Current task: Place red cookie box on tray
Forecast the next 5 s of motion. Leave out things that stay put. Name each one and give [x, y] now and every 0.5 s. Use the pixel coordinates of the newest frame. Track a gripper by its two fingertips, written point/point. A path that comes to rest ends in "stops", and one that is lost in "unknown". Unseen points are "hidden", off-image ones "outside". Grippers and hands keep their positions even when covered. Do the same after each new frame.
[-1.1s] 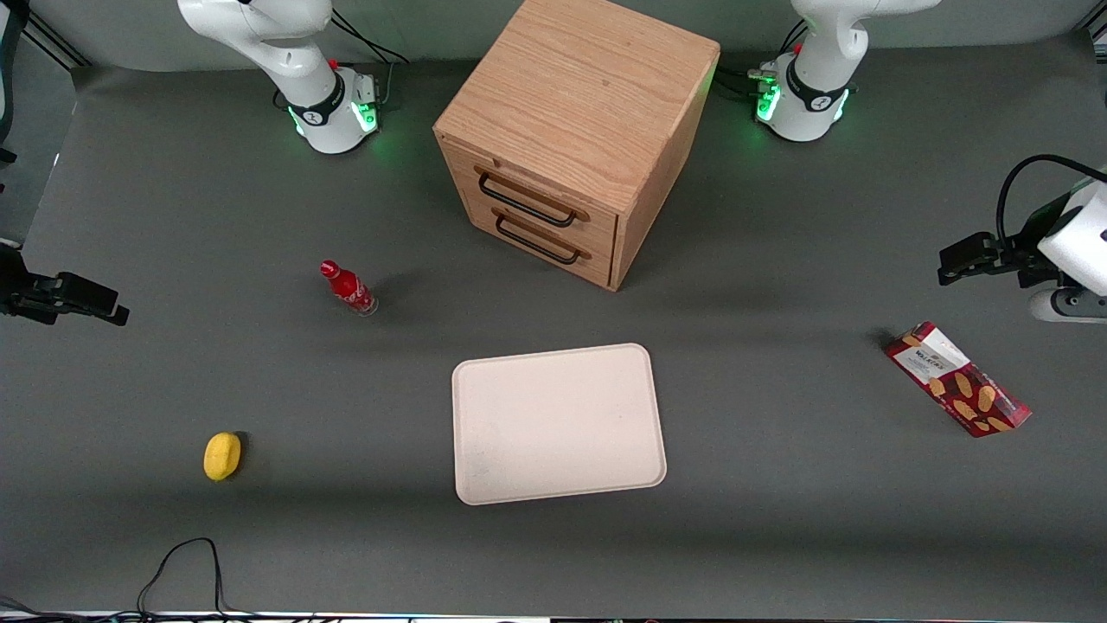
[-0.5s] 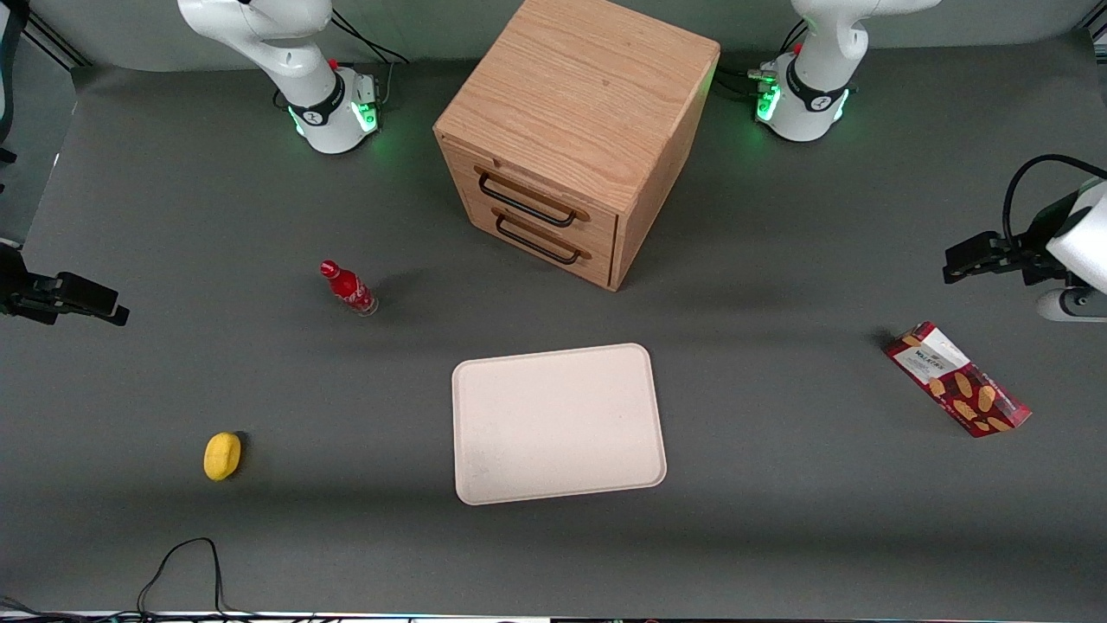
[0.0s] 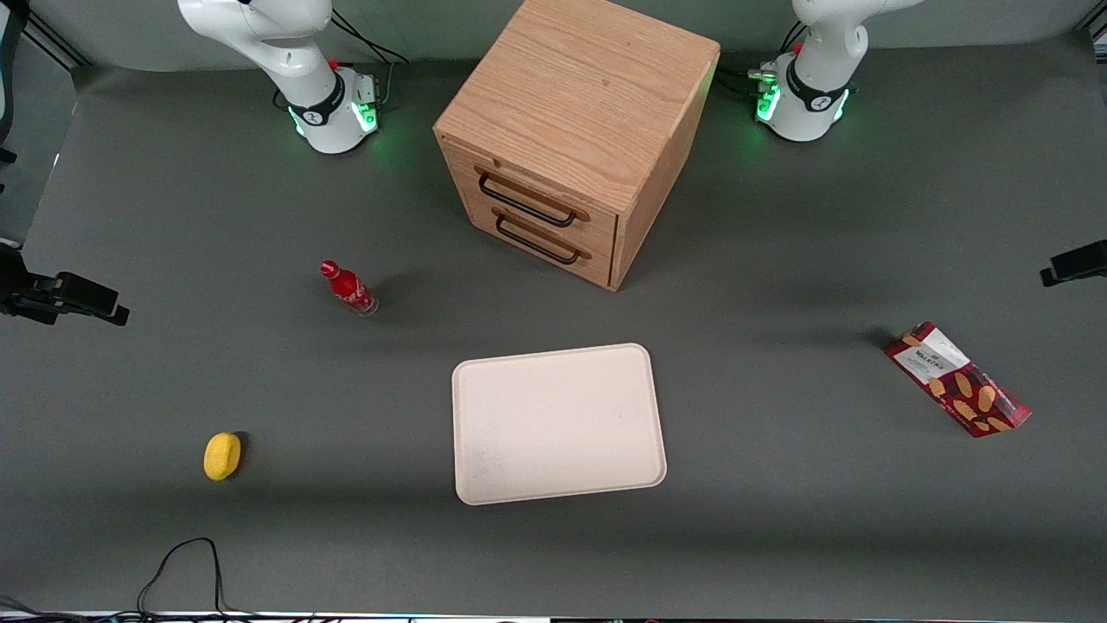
red cookie box: [958, 379] [958, 379] [958, 379] [958, 379] [958, 379] [958, 379] [958, 379] [969, 386] [1065, 355] [956, 337] [846, 318]
gripper: [1043, 279]/outside [1068, 296]/outside [1054, 331]/[1092, 289] [994, 370]/[1025, 332] [974, 391]/[1000, 354] [960, 396]/[985, 361] [961, 386]/[971, 373] [975, 384]/[976, 383] [1099, 353]/[1100, 352] outside [862, 323]/[864, 323]

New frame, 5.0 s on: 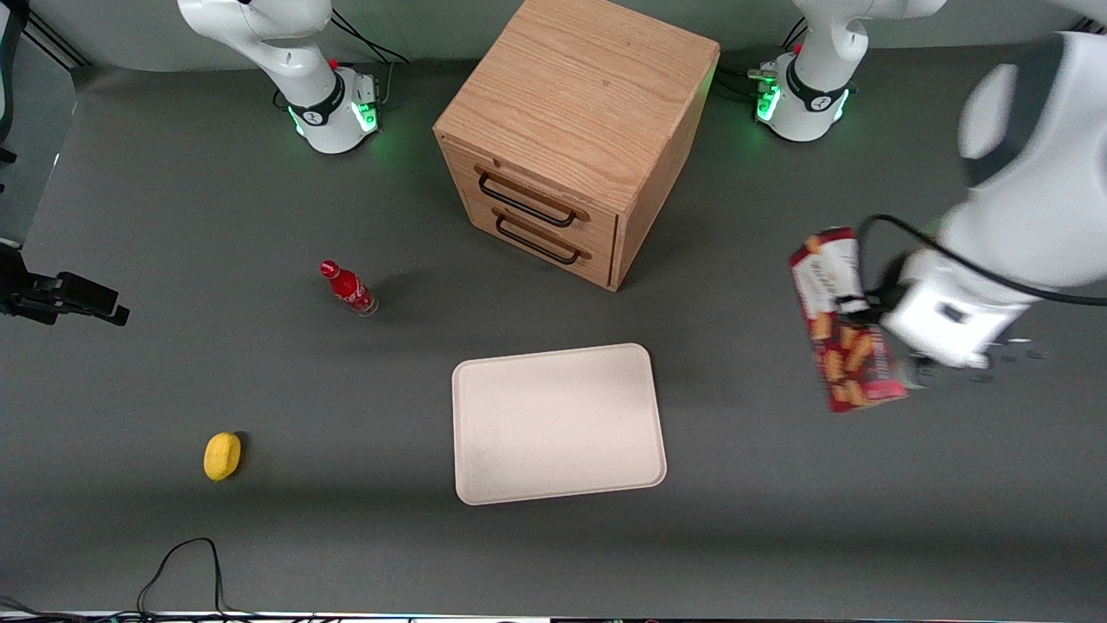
red cookie box: [846, 318] [697, 327] [644, 370] [634, 399] stops
gripper: [862, 323]/[864, 323] [687, 320]/[688, 320] [644, 368]/[645, 368] [632, 397]/[634, 397] [630, 402]/[633, 402] [621, 391]/[663, 388] [679, 311]/[746, 303] [857, 282]/[930, 276] [938, 291]/[1011, 286] [950, 297]/[1023, 294] [962, 299]/[1036, 296]

